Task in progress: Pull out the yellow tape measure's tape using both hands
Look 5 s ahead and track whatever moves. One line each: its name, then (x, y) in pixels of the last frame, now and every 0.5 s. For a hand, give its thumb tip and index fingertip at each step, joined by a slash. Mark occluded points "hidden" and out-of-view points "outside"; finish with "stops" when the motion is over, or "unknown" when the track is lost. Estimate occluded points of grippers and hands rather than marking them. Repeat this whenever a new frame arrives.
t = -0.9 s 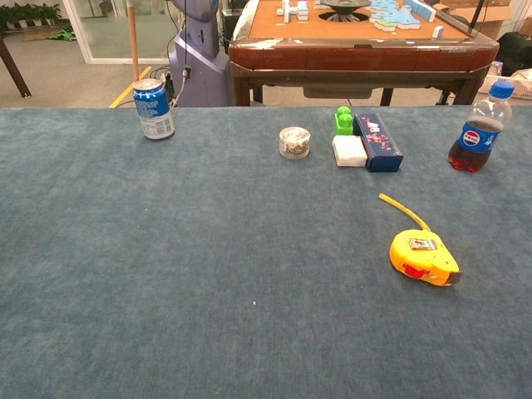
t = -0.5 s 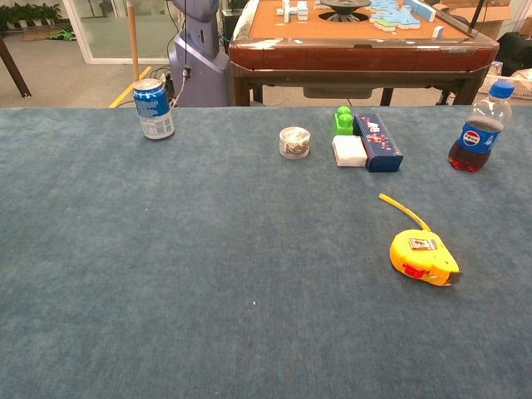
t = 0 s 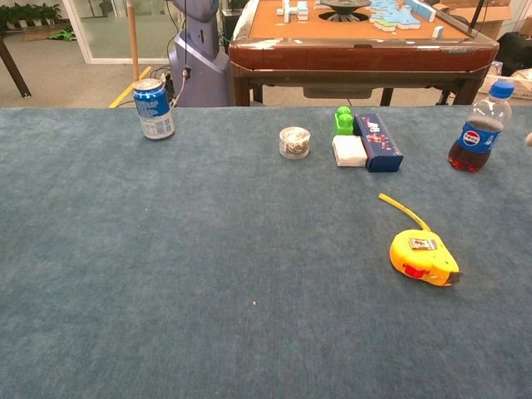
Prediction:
yellow tape measure: (424, 256) (424, 256) (413, 254) (387, 242) (376, 236) (376, 237) (345, 204) (278, 144) (214, 129) (211, 126) (204, 130)
left robot hand: outside outside outside outside outside outside outside (34, 137)/(36, 61) (101, 121)/(94, 56) (131, 131)/(123, 68) (147, 135)/(135, 75)
right robot hand: (530, 224)/(526, 140) (498, 246)/(454, 165) (446, 266)/(403, 190) (390, 262)/(354, 189) (383, 257)/(351, 191) (385, 257)/(358, 209) (352, 224)/(331, 179) (282, 165)/(274, 117) (217, 150)/(219, 102) (213, 145)/(217, 100) (206, 150)/(212, 105)

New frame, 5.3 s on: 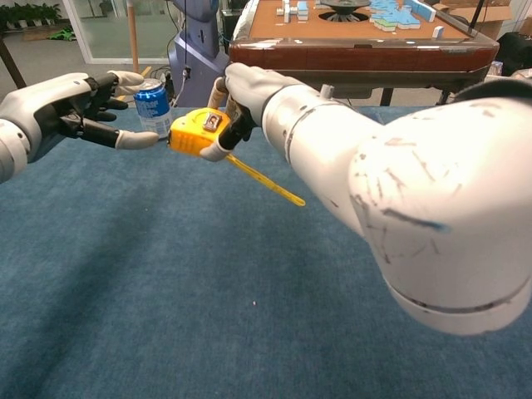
yellow tape measure: (200, 133) (191, 136) (188, 137) (189, 141) (194, 146) (198, 147) (200, 145) (205, 144) (211, 144) (231, 150) (281, 164)
left robot hand: (157, 138)/(143, 80) (162, 139)/(145, 81) (164, 143)/(146, 85) (158, 142)/(139, 86) (145, 139)/(125, 86) (131, 135)/(118, 93) (119, 131)/(119, 105) (113, 126)/(120, 121) (109, 123)/(115, 121) (102, 123)/(108, 121) (84, 121)/(92, 119)
right robot hand: (201, 153)/(209, 109) (190, 156)/(202, 113) (186, 157)/(199, 115) (191, 160)/(202, 119) (197, 165)/(207, 123) (201, 166)/(210, 124) (203, 163)/(211, 122) (208, 162)/(216, 121) (213, 160)/(222, 121) (235, 167)/(240, 127) (287, 181)/(284, 140)

